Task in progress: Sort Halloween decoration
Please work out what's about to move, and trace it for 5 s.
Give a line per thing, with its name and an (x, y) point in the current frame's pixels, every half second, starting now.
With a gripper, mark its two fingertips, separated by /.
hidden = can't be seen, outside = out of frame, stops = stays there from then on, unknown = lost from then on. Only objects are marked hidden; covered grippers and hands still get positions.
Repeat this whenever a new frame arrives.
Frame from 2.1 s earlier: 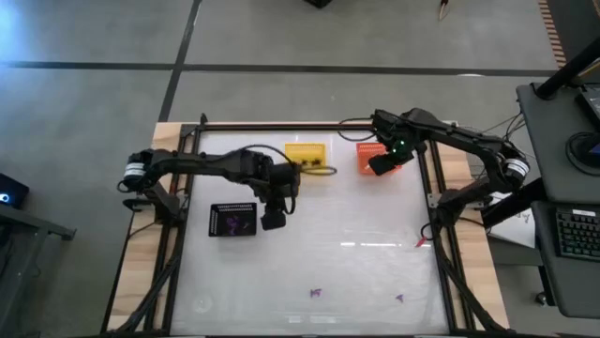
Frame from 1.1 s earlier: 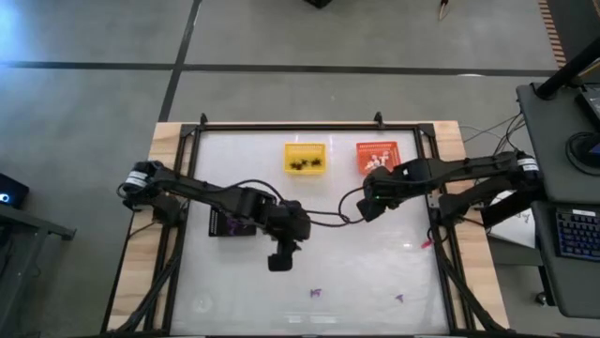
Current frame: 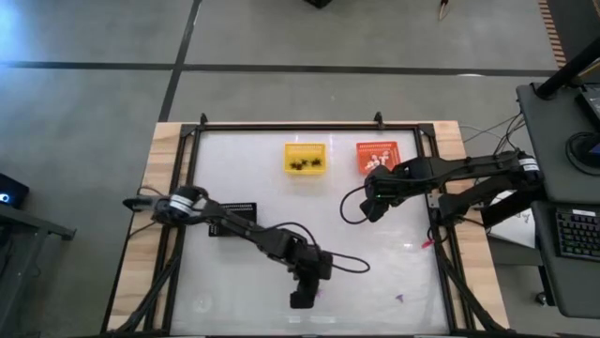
robot's left gripper: (317, 286)/(317, 292) (322, 282)/(321, 288) (317, 287)/(317, 293) (318, 288)/(317, 294) (318, 293)/(318, 299) (320, 291)/(320, 294) (306, 278)/(306, 278) (266, 233)/(266, 233) (242, 219)/(242, 219) (232, 212)/(232, 216) (236, 210)/(236, 217)
robot's right gripper: (375, 204)/(381, 199) (375, 204)/(381, 199) (375, 204)/(381, 199) (375, 204)/(381, 198) (375, 204)/(381, 198) (375, 204)/(381, 198) (380, 204)/(386, 198) (383, 206)/(388, 199) (380, 207)/(385, 200) (381, 221)/(387, 215) (392, 254)/(400, 249)

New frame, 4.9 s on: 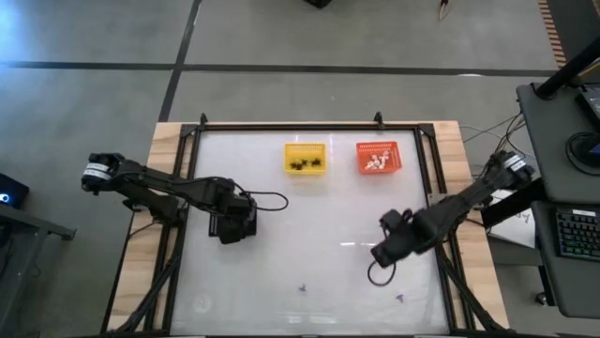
robot's right gripper: (390, 247)/(397, 242) (389, 287)/(398, 285) (397, 297)/(406, 295) (397, 301)/(403, 293) (401, 300)/(404, 291) (402, 299)/(404, 290) (404, 297)/(407, 289) (406, 296)/(408, 290) (409, 293)/(409, 292) (408, 293)/(408, 293) (371, 282)/(372, 282)

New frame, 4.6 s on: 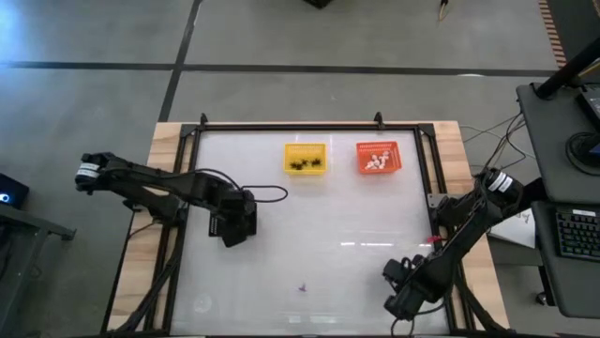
robot's left gripper: (240, 220)/(242, 226) (239, 209)/(241, 216) (238, 197)/(240, 204) (238, 187)/(240, 194) (237, 185)/(239, 192) (236, 183)/(239, 190) (232, 185)/(234, 192) (236, 201)/(237, 209) (258, 230)/(256, 238) (272, 256)/(270, 264) (288, 274)/(285, 282)
robot's right gripper: (403, 292)/(404, 292) (363, 276)/(363, 276) (318, 242)/(318, 242) (288, 214)/(288, 214) (260, 206)/(260, 206) (243, 217)/(243, 217) (246, 214)/(250, 210) (310, 203)/(314, 197) (329, 177)/(335, 171) (335, 168)/(341, 162) (335, 168)/(341, 162)

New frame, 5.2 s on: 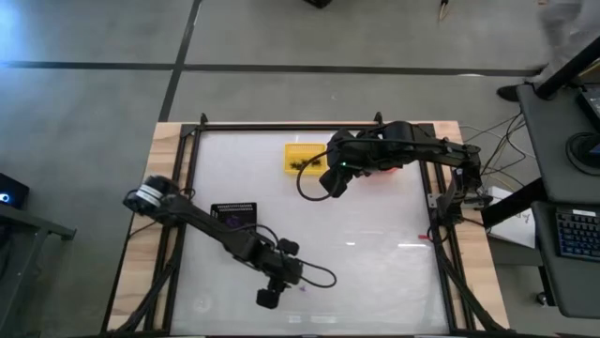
purple bat decoration: (302, 288) hidden hidden hidden hidden hidden hidden (241, 221) stops
robot's left gripper: (293, 280)/(290, 287) (301, 287)/(298, 294) (301, 287)/(299, 293) (295, 285)/(295, 285) (268, 249)/(268, 249) (242, 225)/(242, 225) (236, 215)/(236, 218) (234, 204)/(235, 208) (222, 173)/(223, 177) (208, 160)/(209, 164) (207, 159)/(209, 163)
robot's right gripper: (335, 169)/(341, 162) (335, 171)/(341, 165) (335, 173)/(341, 166) (336, 173)/(341, 166) (344, 169)/(349, 162) (346, 166)/(352, 158) (346, 172)/(351, 165) (357, 168)/(361, 160) (399, 162)/(399, 151) (439, 161)/(437, 152) (415, 195)/(412, 186)

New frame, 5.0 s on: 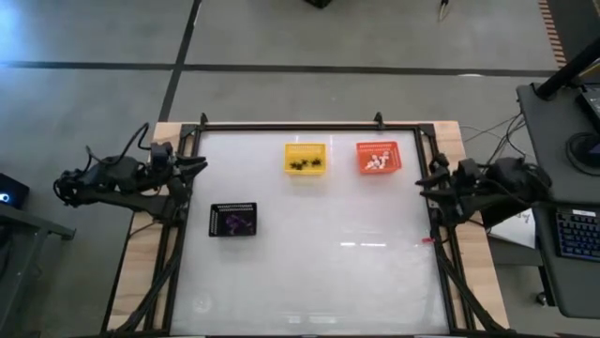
robot's left gripper: (207, 160)/(209, 163) (209, 161)/(210, 164) (215, 167)/(216, 169) (214, 165)/(216, 168) (215, 165)/(216, 168) (226, 164)/(227, 167) (239, 187)/(239, 190) (242, 198)/(242, 201) (236, 211)/(235, 215) stops
robot's right gripper: (416, 193)/(413, 184) (392, 213)/(389, 205) (384, 225)/(381, 218) (382, 229)/(379, 221) stops

